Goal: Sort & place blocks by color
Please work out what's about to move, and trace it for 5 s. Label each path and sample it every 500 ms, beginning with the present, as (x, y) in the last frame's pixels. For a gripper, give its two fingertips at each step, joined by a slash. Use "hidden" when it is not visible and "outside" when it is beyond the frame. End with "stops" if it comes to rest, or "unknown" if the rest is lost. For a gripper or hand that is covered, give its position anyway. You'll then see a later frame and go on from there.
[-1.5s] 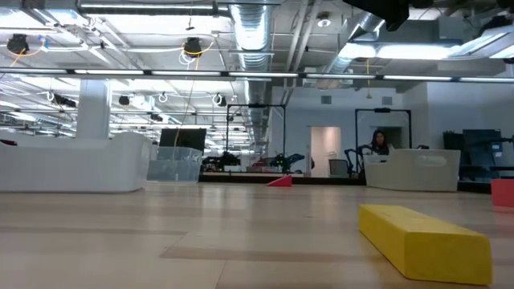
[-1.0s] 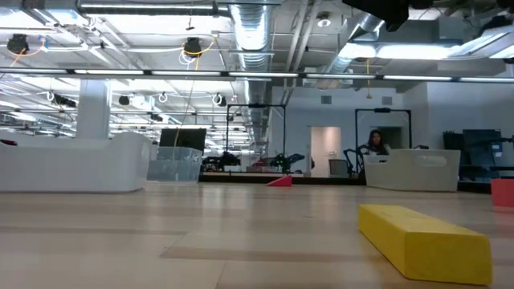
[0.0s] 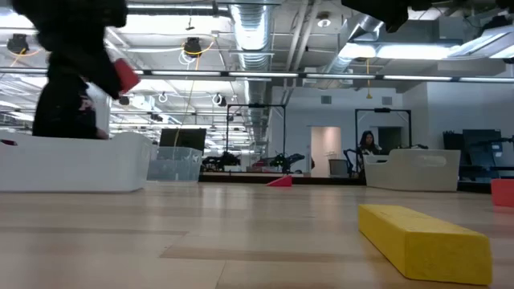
red block: (122, 77) (137, 105) (152, 132) (161, 174) stops
robot's left gripper: (121, 96)/(123, 92) (150, 101)/(155, 101) (144, 145)/(149, 145) (152, 157)/(163, 157) (172, 107)/(182, 103) (201, 58)/(206, 49) (197, 46)/(202, 37) (202, 51)/(207, 43) (209, 54)/(214, 45) (209, 52)/(214, 45) (211, 45)/(215, 35)
robot's right gripper: outside/(343, 2) outside/(340, 12) (343, 1)/(339, 20) (344, 9)/(339, 27) (345, 10)/(340, 28) (344, 12)/(340, 30) (339, 39)/(341, 51) (337, 41)/(340, 54) (340, 44)/(342, 57) (340, 50)/(342, 62) (326, 68)/(332, 79)

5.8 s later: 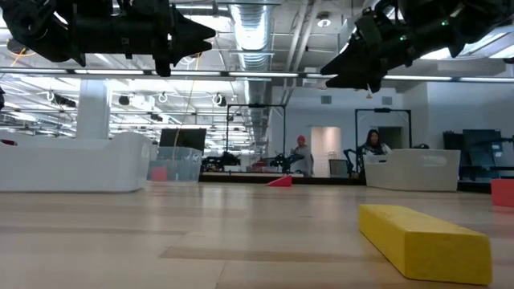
red wedge block: (281, 181) (281, 181) (281, 181) (280, 181) (280, 181) (290, 150) (304, 110) hidden hidden hidden hidden
robot's left gripper: (211, 44)/(215, 33) (213, 34)/(214, 21) (214, 31)/(214, 18) (214, 34)/(215, 21) (215, 39)/(215, 27) (215, 41)/(216, 29) (215, 47)/(216, 35) stops
robot's right gripper: (321, 73)/(327, 85) (292, 97)/(298, 103) (290, 133)/(294, 134) (282, 166)/(283, 164) (286, 186)/(286, 183) (291, 157)/(291, 157) (306, 112)/(310, 114) (382, 136)/(390, 136) (396, 164)/(409, 164) (364, 117)/(374, 121) (380, 111)/(374, 111)

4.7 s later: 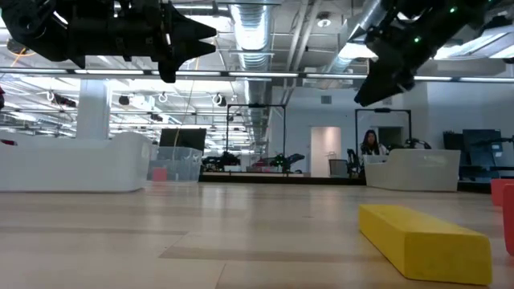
red block: (505, 193) (505, 193) (505, 193) (505, 193) (459, 160) (382, 106) (300, 62) (233, 65) (198, 94) (197, 127) (174, 167)
robot's left gripper: (215, 46)/(216, 33) (215, 46)/(216, 33) (215, 46)/(216, 32) (216, 46)/(216, 31) (216, 44)/(215, 29) (215, 46)/(216, 32) (204, 18)/(201, 2) (185, 26)/(183, 12) stops
robot's right gripper: (356, 101)/(362, 104) (424, 122)/(411, 125) outside/(493, 140) outside/(503, 169) outside (433, 140)/(425, 141) (281, 43)/(283, 48) (220, 59)/(223, 64) (190, 93)/(194, 97) (193, 102)/(200, 109) (189, 99)/(197, 107)

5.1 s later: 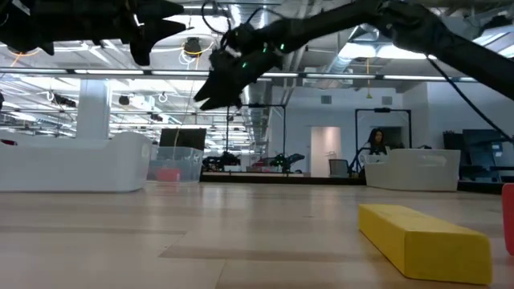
robot's left gripper: (185, 24)/(183, 10) (186, 36)/(184, 21) (186, 36)/(183, 22) (203, 71)/(204, 60) (144, 64)/(136, 48) (38, 84)/outside (24, 106)/outside outside outside outside outside
robot's right gripper: (197, 94)/(203, 104) (247, 54)/(245, 64) (296, 52)/(292, 63) (335, 37)/(331, 48) (344, 32)/(337, 43) (351, 8)/(342, 24) stops

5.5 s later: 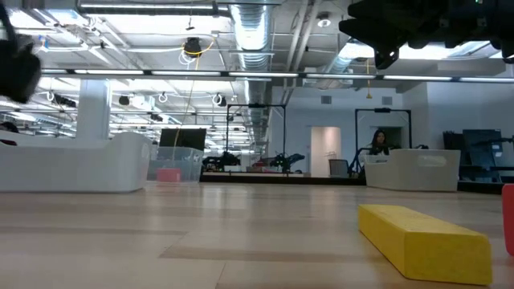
long yellow block: (422, 243) (422, 243) (422, 243) (422, 243) (422, 243) (422, 243) (422, 243) (412, 241) (387, 235) (361, 228) (291, 212)
robot's left gripper: outside (92, 115)/(93, 115) (65, 165)/(66, 165) (53, 168)/(48, 167) (101, 121)/(101, 118) (164, 74)/(167, 53) (277, 36)/(273, 1) (364, 176)/(377, 179) (390, 173)/(418, 162) (410, 206)/(467, 217) (301, 196)/(305, 221)
robot's right gripper: (349, 12)/(341, 26) (349, 12)/(341, 27) (349, 13)/(341, 28) (349, 13)/(341, 28) (348, 14)/(340, 29) outside/(346, 15) outside/(358, 1) outside/(360, 9) outside/(360, 14) (369, 0)/(359, 15) (369, 3)/(359, 18)

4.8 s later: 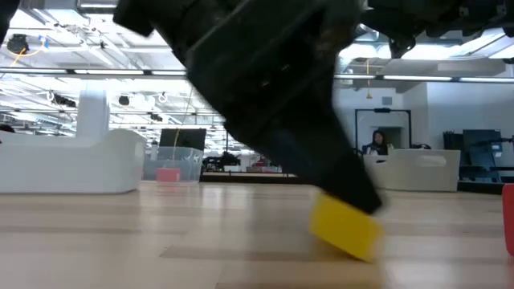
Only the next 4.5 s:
long yellow block: (346, 225) (239, 205) (222, 203) (222, 203) (222, 203) (227, 203) (213, 173) (185, 123) (145, 94) (88, 144)
robot's left gripper: (343, 210)/(364, 232) (265, 159)/(265, 175) (228, 148)/(221, 151) (257, 128)/(224, 143) (249, 150)/(200, 162) (260, 193)/(209, 211) (226, 207)/(215, 208) (222, 107)/(218, 108) (156, 93)/(155, 92) (112, 145)/(110, 143)
robot's right gripper: (369, 3)/(359, 17) (369, 4)/(359, 19) (369, 4)/(359, 19) (369, 2)/(359, 18) (369, 3)/(359, 19) (363, 13)/(355, 28) (363, 14)/(355, 29) (366, 9)/(357, 24) stops

